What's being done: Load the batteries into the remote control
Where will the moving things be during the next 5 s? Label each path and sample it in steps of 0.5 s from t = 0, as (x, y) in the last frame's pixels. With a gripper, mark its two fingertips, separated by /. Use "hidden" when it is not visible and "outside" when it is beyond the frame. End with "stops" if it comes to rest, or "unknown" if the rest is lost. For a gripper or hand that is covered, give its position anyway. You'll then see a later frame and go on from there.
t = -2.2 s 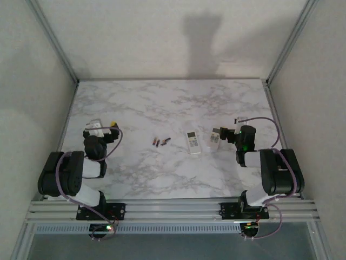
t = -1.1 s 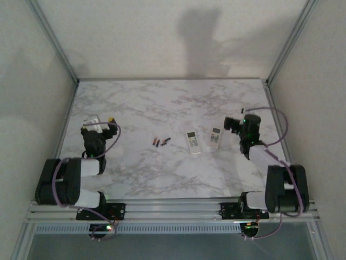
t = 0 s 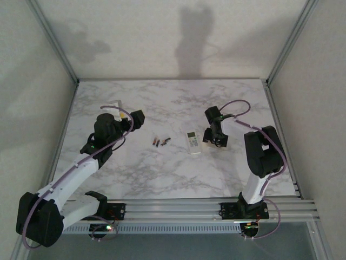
white remote control: (215, 138) (210, 124) (191, 120) (190, 122) (187, 125) (184, 128) (181, 126) (181, 115) (180, 89) (176, 76) (176, 75)
white battery cover: hidden hidden hidden hidden hidden hidden hidden hidden (185, 97) (180, 85) (181, 84)
robot's left gripper: (124, 114)/(140, 111) (143, 99)/(153, 92) (177, 103)/(184, 100) (182, 109)/(189, 105) (184, 116)/(186, 114) (179, 118)/(181, 116) (178, 118)/(180, 115) (160, 105)/(171, 92) (159, 79)/(163, 72) (172, 75)/(173, 69) (172, 70)/(172, 68)
robot's right gripper: (208, 141)/(220, 144) (205, 122)/(213, 124) (186, 126)/(193, 125) (185, 129)/(192, 128) (182, 129)/(193, 128) (184, 139)/(196, 127) (185, 131)/(188, 126) (182, 127)/(185, 124) (183, 93)/(184, 93) (180, 85)/(180, 86) (180, 84)/(181, 85)

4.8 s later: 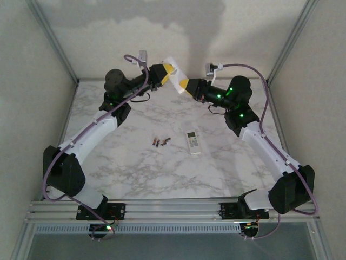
white remote control: (175, 75) (176, 75) (176, 75) (172, 74) (166, 72) (162, 74) (170, 84) (174, 89) (176, 92) (182, 92) (178, 119)
white battery cover: (180, 84) (181, 84) (181, 83) (182, 88) (186, 100) (189, 110) hidden (222, 139) stops
robot's left gripper: (172, 71)/(172, 68) (171, 70)/(171, 68) (172, 70)/(173, 69) (171, 71)/(172, 70) (169, 71)/(169, 70) (156, 68)/(156, 67) (164, 80)/(165, 78) (169, 85)/(170, 84) (172, 87)/(173, 86) (178, 88)/(180, 87) (175, 89)/(180, 85)
robot's right gripper: (180, 84)/(181, 85) (188, 86)/(190, 92) (184, 84)/(186, 90) (182, 83)/(183, 88) (182, 86)/(182, 88) (188, 107)/(188, 108) (222, 125)/(223, 125) (221, 134)/(226, 141) (215, 112)/(231, 114) (183, 106)/(196, 94) (182, 106)/(188, 99)

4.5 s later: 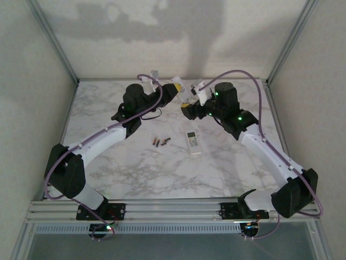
white remote control: (182, 92) (178, 119) (173, 146) (171, 162) stops
robot's left gripper: (178, 88)/(180, 87) (174, 89)/(179, 85) (132, 91)/(151, 105) (135, 119)/(147, 141) (136, 122)/(148, 142) (124, 112)/(143, 125) (121, 113)/(140, 125) (120, 113)/(140, 125) (120, 113)/(140, 125) (121, 113)/(140, 125) (130, 117)/(147, 132)
robot's right gripper: (183, 106)/(196, 94) (182, 106)/(188, 99) (179, 155)/(182, 146) (179, 172)/(180, 163) (179, 169)/(180, 156) (158, 124)/(166, 122) (160, 139)/(162, 139) (157, 140)/(161, 140) (157, 142)/(160, 142) (158, 139)/(159, 139) (177, 137)/(178, 137)

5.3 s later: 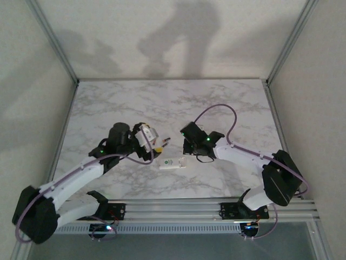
robot's left gripper: (151, 129)/(160, 147) (160, 145)/(166, 163) (163, 149)/(166, 163) (164, 150)/(167, 163) (163, 149)/(167, 163) (157, 138)/(167, 149) (152, 148)/(163, 147) (156, 158)/(164, 157) (158, 161)/(164, 160) stops
robot's right gripper: (189, 148)/(190, 148) (185, 154)/(186, 155) (182, 158)/(183, 158) (181, 159)/(182, 160) (182, 160)/(186, 160) (183, 153)/(186, 154) (183, 156)/(185, 157) (182, 158)/(184, 158) (182, 159)/(183, 159) (183, 160)/(184, 160) (185, 163)/(187, 164)

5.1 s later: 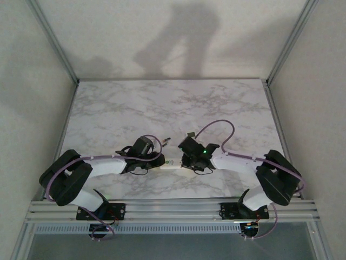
robot's right gripper: (187, 163)/(188, 164) (183, 158)/(186, 159) (181, 157)/(183, 158) (183, 158)/(185, 158) (182, 158)/(184, 158) (182, 159)/(184, 159) (182, 159)/(184, 160) (182, 160)/(184, 160) (182, 162)/(185, 163) (181, 162)/(184, 162) (182, 167)/(187, 168)

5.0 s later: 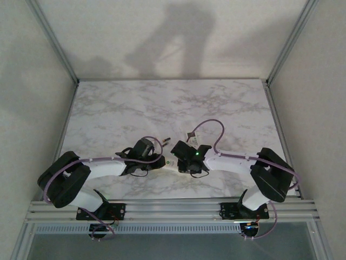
black and copper battery: (164, 145) (164, 145) (164, 145) hidden hidden hidden hidden hidden (185, 168) stops
robot's left gripper: (159, 163)/(164, 162) (143, 147)/(155, 144) (126, 143)/(140, 139) (127, 146)/(142, 142) (130, 148)/(144, 145) (140, 153)/(153, 150) (144, 155)/(159, 152) stops
robot's right gripper: (182, 167)/(187, 168) (174, 142)/(181, 143) (164, 144)/(169, 145) (163, 144)/(166, 145) (170, 145)/(171, 145) (195, 156)/(196, 156) (188, 164)/(189, 164) (186, 167)/(187, 167) stops

